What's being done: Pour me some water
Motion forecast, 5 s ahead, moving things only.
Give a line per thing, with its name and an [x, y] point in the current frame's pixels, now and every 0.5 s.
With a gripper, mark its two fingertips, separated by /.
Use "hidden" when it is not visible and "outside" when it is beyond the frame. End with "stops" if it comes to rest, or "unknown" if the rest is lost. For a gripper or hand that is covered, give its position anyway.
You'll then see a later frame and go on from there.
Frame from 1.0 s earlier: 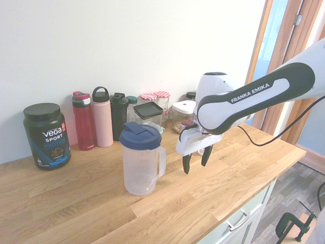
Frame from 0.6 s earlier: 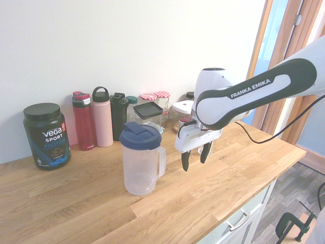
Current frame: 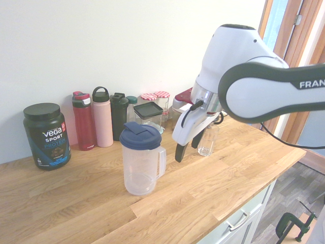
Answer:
clear pitcher with blue lid: [142, 159] [142, 159] [142, 159] [141, 158] [142, 157] [162, 151] [214, 142] [246, 139] [264, 132] [261, 129] [251, 126]
robot gripper: [178, 162]/[194, 148] [160, 173]/[176, 157] [147, 166]/[164, 154] [150, 165]/[162, 155] [155, 163]/[159, 159] [177, 156]/[180, 153] [230, 146]/[233, 143] [263, 140]/[265, 138] [281, 131]/[280, 129] [277, 124]/[275, 122] [264, 118]/[263, 116]

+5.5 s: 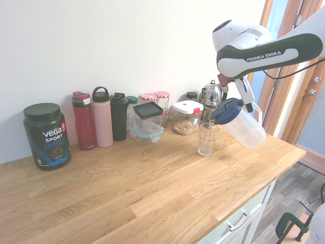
clear pitcher with blue lid: [240, 123] [244, 120] [246, 119] [251, 127] [252, 137] [206, 129] [165, 129] [152, 140] [141, 149] stops
robot gripper: [250, 112]/[249, 109] [255, 108]/[254, 106] [257, 108]/[255, 106] [267, 117]/[265, 115] [271, 129]/[268, 127] [220, 128]/[222, 126] [177, 133]/[181, 131] [164, 144]/[168, 141] [153, 153]/[157, 150] [153, 156]/[161, 151] [153, 160]/[165, 152]

